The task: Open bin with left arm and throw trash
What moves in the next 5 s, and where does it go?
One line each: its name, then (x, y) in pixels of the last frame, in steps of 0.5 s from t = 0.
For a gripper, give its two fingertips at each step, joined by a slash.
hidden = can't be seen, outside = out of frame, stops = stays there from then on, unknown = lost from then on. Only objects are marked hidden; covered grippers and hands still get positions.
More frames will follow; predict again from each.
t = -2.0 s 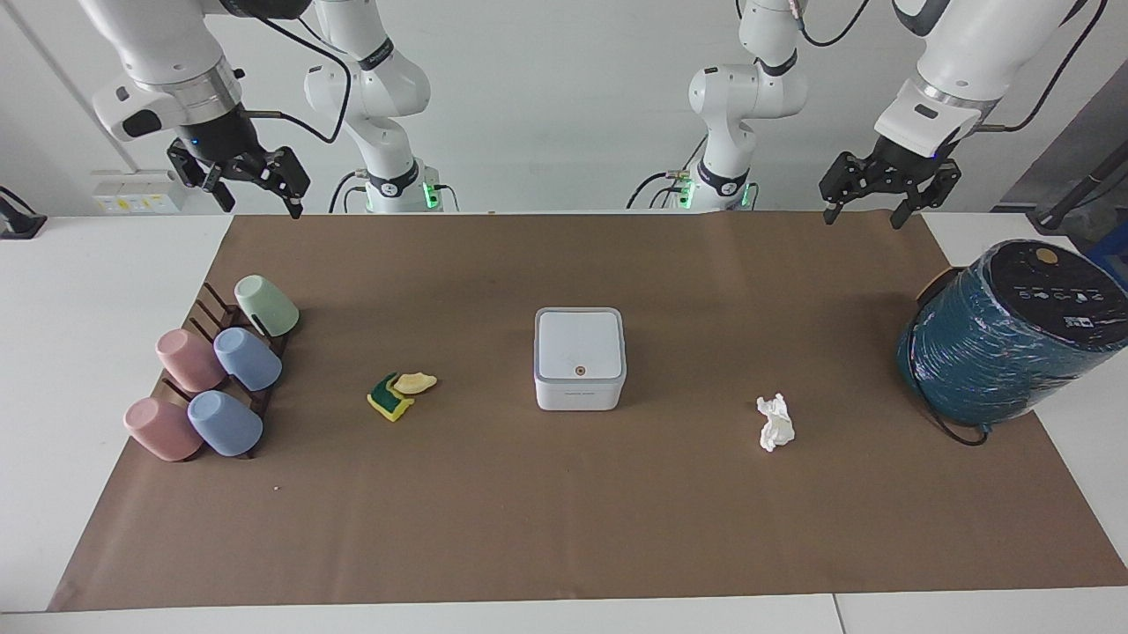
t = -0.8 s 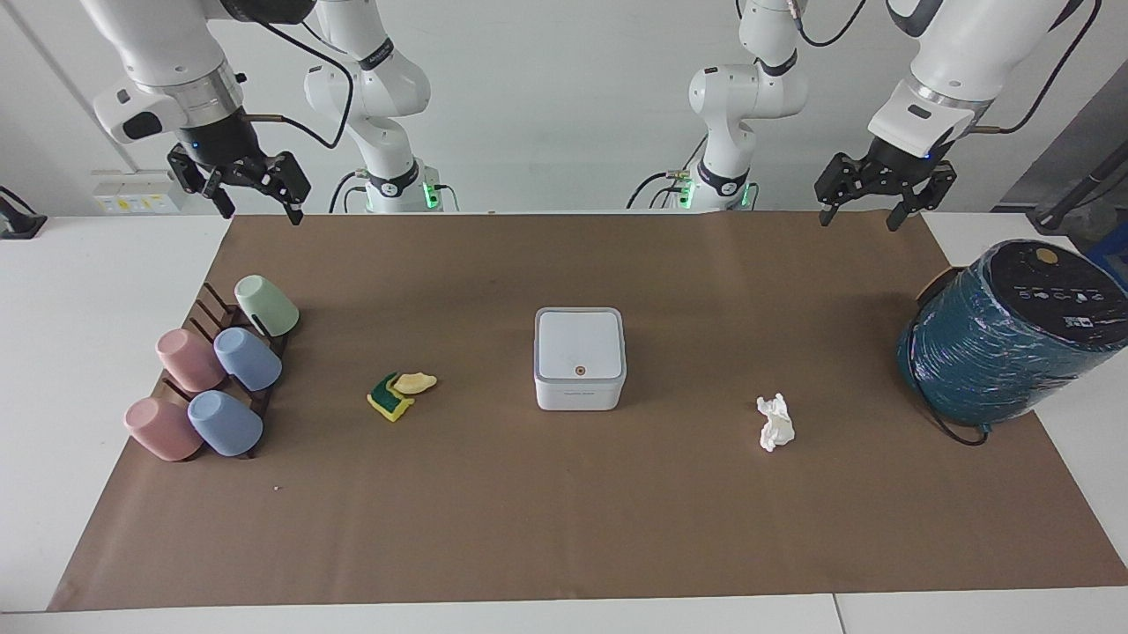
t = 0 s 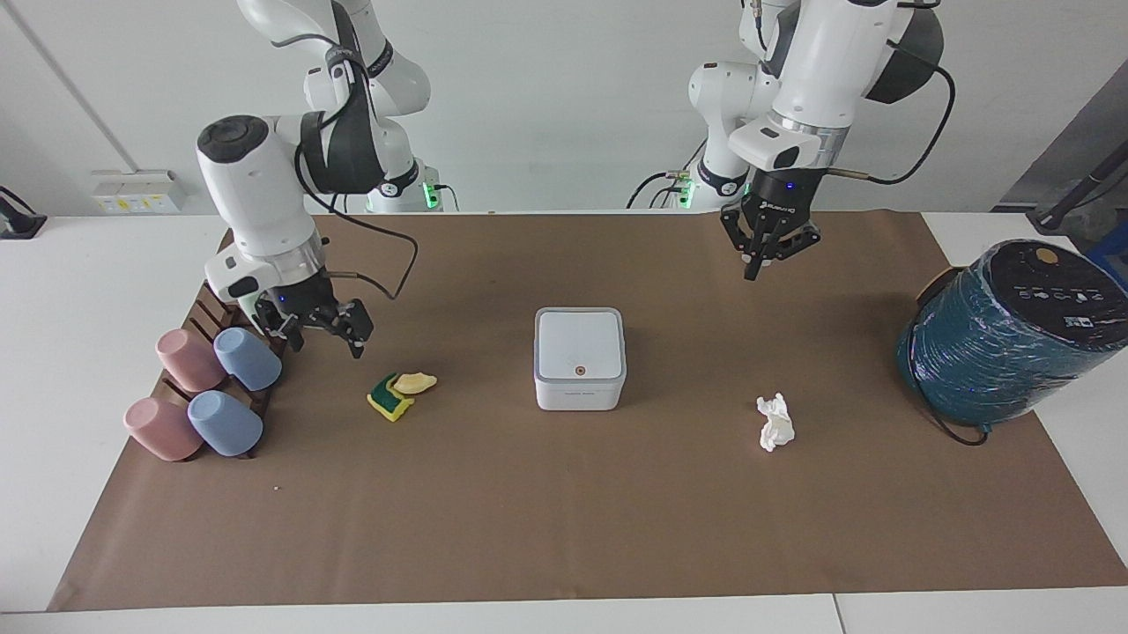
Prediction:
yellow and green sponge: (388, 398) (388, 398) (388, 398) (386, 397) (379, 390) (369, 373) (393, 346) (463, 334) (533, 336) (577, 351) (599, 361)
robot's left gripper: (687, 303)/(687, 303) (614, 344)/(615, 345) (586, 359)/(587, 359) (583, 371)/(583, 371) (581, 371)/(581, 371) (581, 371)/(581, 371) (601, 325)/(602, 326) (675, 283)/(675, 283) (734, 295)/(742, 296) (756, 327)/(808, 331) (767, 395)/(822, 395)
robot's right gripper: (322, 394)/(369, 407) (361, 396)/(402, 413) (366, 393)/(407, 408) (377, 400)/(396, 407) (375, 402)/(379, 404) (369, 380)/(374, 381) (391, 349)/(395, 349) (493, 339)/(497, 339) (570, 347)/(574, 347) (573, 347)/(592, 349) (558, 341)/(603, 346)

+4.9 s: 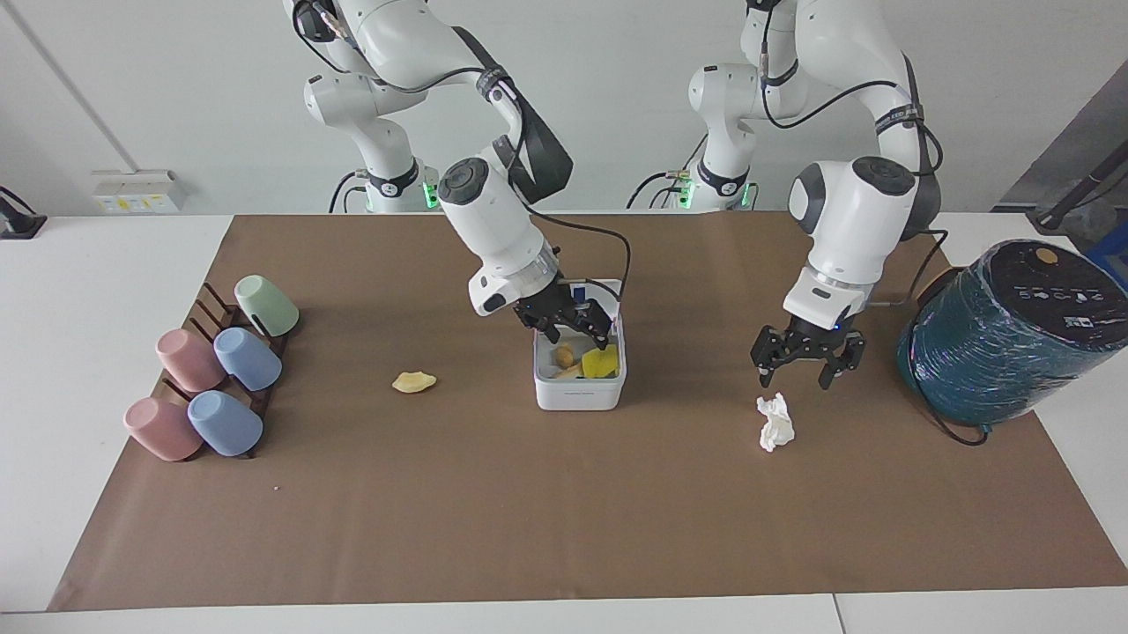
pale yellow peel: (414, 382) (414, 382) (414, 382) (414, 382) (413, 382) (411, 384) (399, 374) (470, 350) (535, 338) (568, 338) (564, 335)
crumpled white tissue: (775, 423) (775, 423) (776, 423) (783, 429) (746, 417) (603, 361) (582, 354) stops
robot's left gripper: (768, 384)/(823, 386) (768, 422)/(819, 423) (766, 428)/(801, 428) (788, 431)/(790, 431) (721, 402)/(723, 402) (603, 356)/(605, 356) (570, 335)/(594, 344) (601, 316)/(655, 330) (719, 300)/(778, 307) (805, 271)/(867, 277) (827, 235)/(891, 240)
robot's right gripper: (559, 342)/(601, 347) (538, 341)/(585, 345) (402, 370)/(449, 384) (376, 370)/(420, 386) (383, 374)/(424, 391) (404, 386)/(418, 392) (398, 380)/(402, 382) (461, 359)/(465, 360) (560, 341)/(564, 343) (567, 348)/(571, 350) (561, 338)/(591, 347)

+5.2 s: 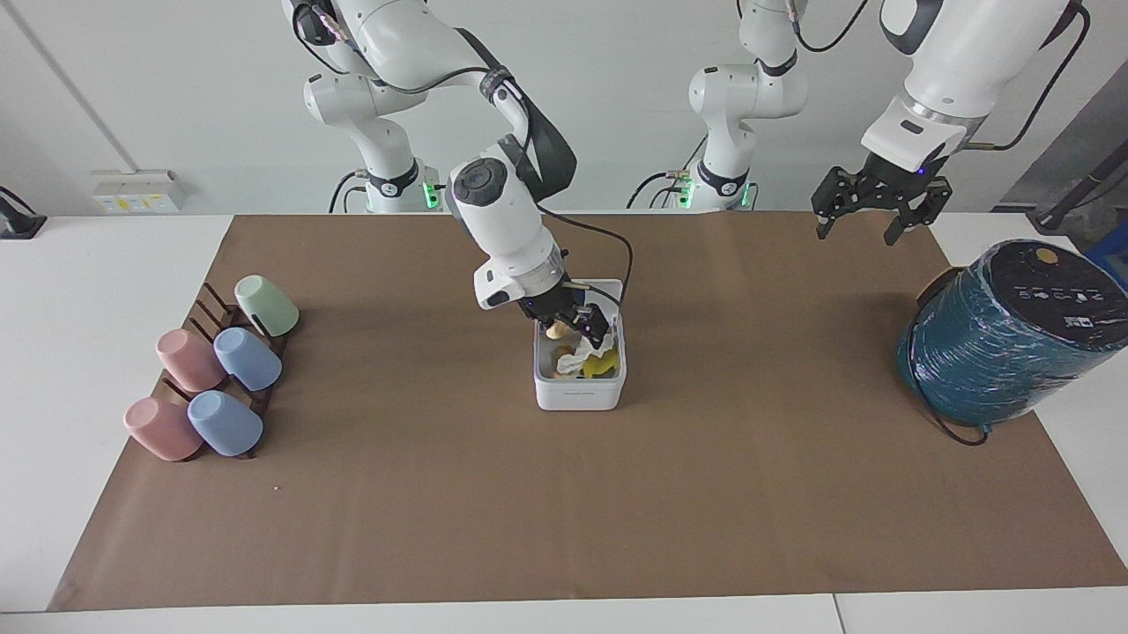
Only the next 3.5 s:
pale yellow peel: (559, 329) (559, 326) (582, 336) (602, 354) (606, 363) stops
robot's right gripper: (556, 332)/(599, 345) (560, 332)/(603, 344) (565, 329)/(611, 338) (556, 333)/(606, 340) (469, 339)/(527, 347) (328, 286)/(390, 298) (239, 240)/(300, 250) (220, 213)/(284, 220)

